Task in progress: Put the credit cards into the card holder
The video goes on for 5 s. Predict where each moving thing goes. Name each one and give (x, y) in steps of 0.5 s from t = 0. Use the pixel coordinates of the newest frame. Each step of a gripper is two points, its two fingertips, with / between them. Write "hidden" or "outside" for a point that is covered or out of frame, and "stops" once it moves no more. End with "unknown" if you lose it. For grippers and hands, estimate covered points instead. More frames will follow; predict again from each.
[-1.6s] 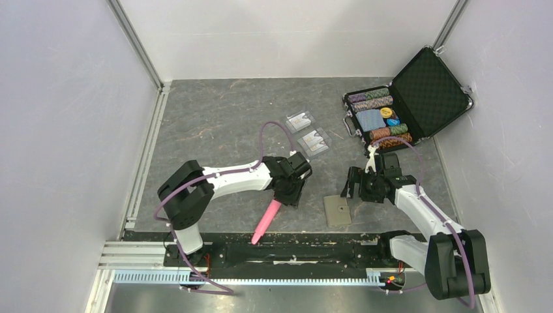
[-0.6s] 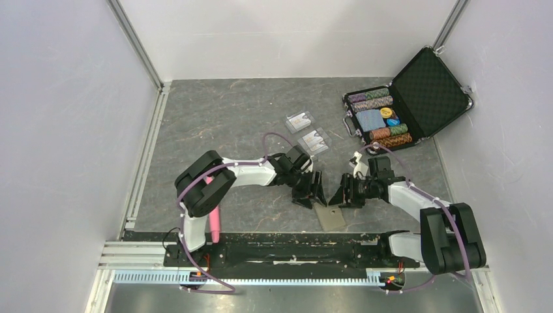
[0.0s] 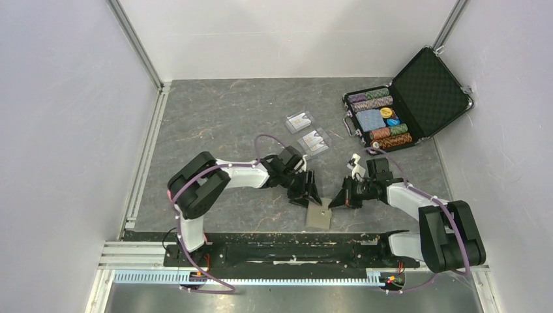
beige card holder with blue sleeves: (319, 214) (319, 207) (320, 201) (318, 191) (315, 176) (309, 171) (295, 173) (295, 179) stops
robot's left gripper: (310, 206)/(321, 203) (302, 199)/(315, 195) (306, 202)/(315, 199) (306, 199)/(316, 196) (306, 188)/(312, 185) (305, 183)/(306, 182) (291, 187)/(292, 187) (289, 194)/(291, 194) stops
robot's right gripper: (329, 206)/(329, 206) (326, 190)/(328, 191) (323, 199)/(331, 202) (322, 197)/(322, 197) (318, 177)/(318, 177) (314, 174)/(320, 176) (300, 174)/(315, 174) (300, 181)/(314, 181) (312, 187)/(324, 185) (296, 180)/(311, 178) (301, 184)/(310, 182)

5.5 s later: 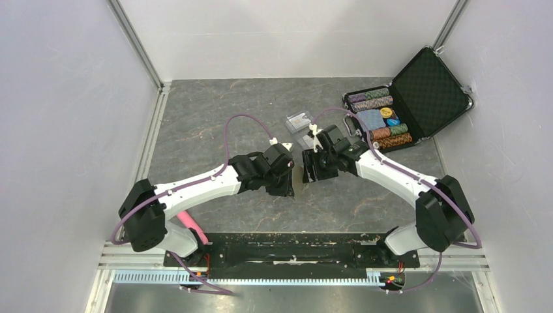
beige card holder with blue sleeves: (296, 179) (297, 179) (297, 179) (291, 175) (288, 176) (293, 178) (290, 181) (282, 185) (288, 185) (292, 180) (294, 170)
robot's left gripper: (291, 194)/(293, 194) (292, 193)/(293, 193) (291, 192)/(295, 192) (261, 173)/(282, 170) (262, 168)/(280, 176) (282, 159)/(293, 172) (289, 164)/(296, 173) (295, 170)/(295, 170) (299, 166)/(299, 166) (300, 158)/(301, 158) (267, 161)/(281, 161)
robot's right gripper: (304, 180)/(317, 177) (304, 183)/(313, 183) (304, 184)/(304, 184) (296, 161)/(296, 161) (294, 166)/(294, 166) (294, 168)/(294, 168) (291, 166)/(291, 166) (294, 159)/(294, 158) (301, 167)/(305, 160) (298, 169)/(298, 169) (301, 160)/(301, 160)

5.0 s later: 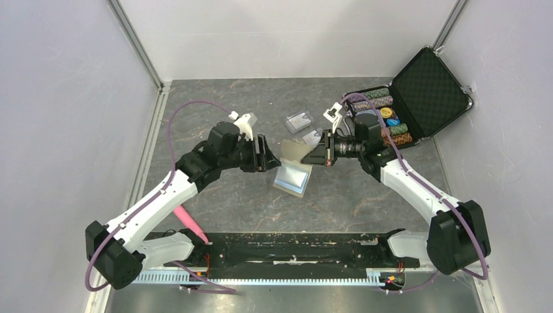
beige card holder with blue sleeves: (295, 169) (295, 170) (297, 172) (298, 173) (298, 174) (299, 174) (299, 175) (298, 178) (298, 181) stops
robot's left gripper: (267, 163)/(280, 163) (279, 171)/(287, 170) (280, 171)/(287, 170) (285, 172)/(292, 172) (281, 171)/(292, 170) (284, 174)/(291, 174) (285, 169)/(293, 169) (285, 166)/(295, 165) (290, 163)/(301, 162) (285, 165)/(296, 164) (283, 169)/(296, 170)
robot's right gripper: (302, 160)/(302, 160) (302, 162)/(302, 162) (304, 164)/(304, 164) (304, 165)/(304, 165) (304, 165)/(304, 165) (304, 166)/(304, 166) (305, 166)/(305, 166) (305, 169)/(305, 169) (305, 172)/(305, 172) stops

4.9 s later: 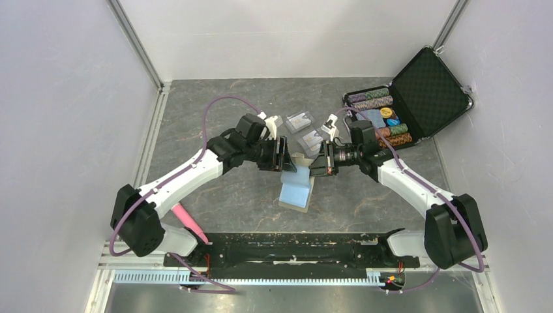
beige card holder with blue sleeves: (297, 183) (297, 181) (295, 178) (292, 176) (289, 174) (289, 175) (289, 175) (289, 175) (290, 177) (288, 179) (289, 183)
robot's left gripper: (284, 169)/(296, 170) (282, 170)/(295, 171) (291, 161)/(297, 162) (294, 157)/(294, 157) (290, 154)/(290, 154) (291, 157)/(291, 157) (288, 156)/(294, 157) (286, 153)/(290, 154) (290, 154)/(290, 154) (291, 159)/(291, 159) (292, 164)/(292, 164)
robot's right gripper: (303, 174)/(303, 174) (302, 171)/(302, 171) (301, 167)/(301, 167) (303, 159)/(308, 160) (306, 161)/(309, 160) (298, 158)/(299, 158) (297, 160)/(297, 160) (297, 159)/(297, 159) (298, 158)/(298, 157) (293, 161)/(295, 157) (290, 170)/(290, 170)

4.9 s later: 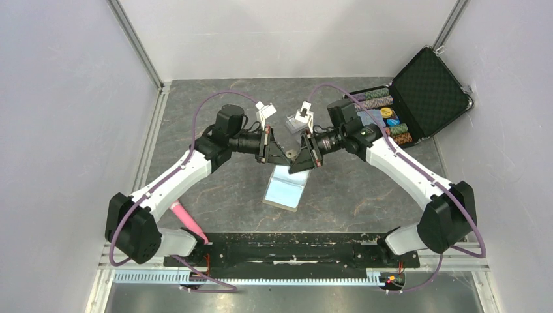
beige card holder with blue sleeves: (288, 183) (297, 185) (313, 196) (317, 201) (317, 201) (317, 202) (318, 202) (320, 202) (327, 201) stops
robot's left gripper: (292, 163)/(292, 163) (277, 153)/(292, 155) (273, 152)/(288, 154) (273, 163)/(288, 164) (277, 187)/(292, 187) (279, 191)/(295, 191) (289, 200)/(305, 200) (292, 204)/(305, 204) (301, 200)/(314, 200) (286, 191)/(305, 194) (280, 192)/(299, 195)
robot's right gripper: (290, 170)/(290, 169) (300, 174)/(300, 174) (320, 191)/(320, 191) (329, 187)/(347, 195) (316, 170)/(330, 170) (313, 191)/(320, 189) (321, 198)/(328, 197) (320, 199)/(327, 199) (322, 183)/(331, 184) (316, 160)/(333, 166) (312, 145)/(326, 152)

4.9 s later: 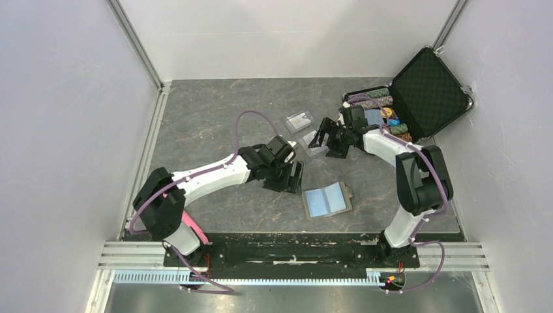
clear plastic tray with cards: (308, 134) (302, 134) (278, 163) (268, 180) (265, 184) stops
robot's left gripper: (281, 191)/(300, 194) (276, 194)/(295, 197) (270, 180)/(288, 179) (265, 173)/(277, 171) (259, 187)/(269, 186) (278, 186)/(287, 185) (272, 184)/(284, 183) (276, 190)/(281, 189) stops
robot's right gripper: (311, 146)/(327, 154) (320, 143)/(324, 145) (305, 156)/(307, 156) (291, 174)/(294, 174) (288, 177)/(293, 178) (289, 179)/(293, 181) (289, 182)/(293, 183) (291, 184)/(293, 184) stops

